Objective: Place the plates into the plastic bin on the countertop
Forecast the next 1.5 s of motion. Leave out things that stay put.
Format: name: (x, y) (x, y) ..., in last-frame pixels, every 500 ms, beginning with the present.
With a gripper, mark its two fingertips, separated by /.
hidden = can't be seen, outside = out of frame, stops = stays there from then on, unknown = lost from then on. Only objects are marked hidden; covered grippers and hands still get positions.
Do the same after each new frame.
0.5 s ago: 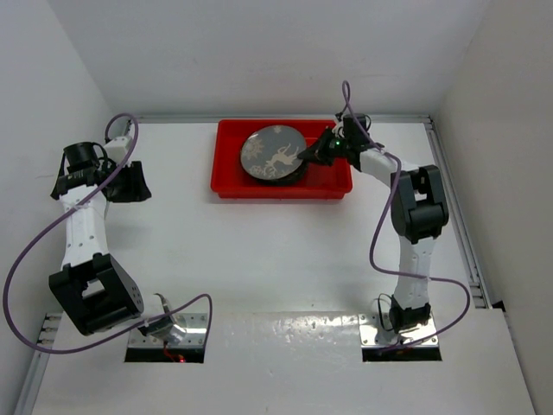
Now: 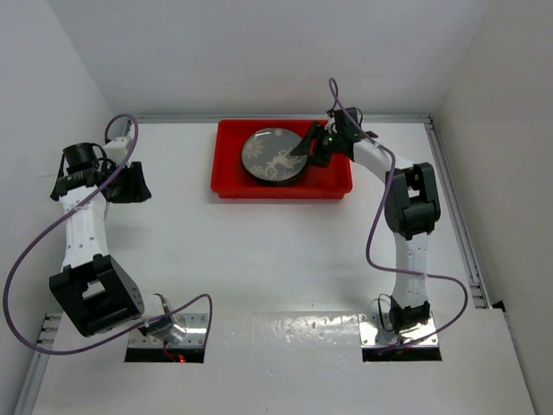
robot's left gripper: (134, 194)/(149, 193) (134, 193)/(149, 193) (126, 199)/(143, 200) (113, 219)/(135, 222)
robot's right gripper: (295, 154)/(306, 161) (306, 153)/(327, 159) (371, 188)/(398, 204) (372, 222)/(399, 237)

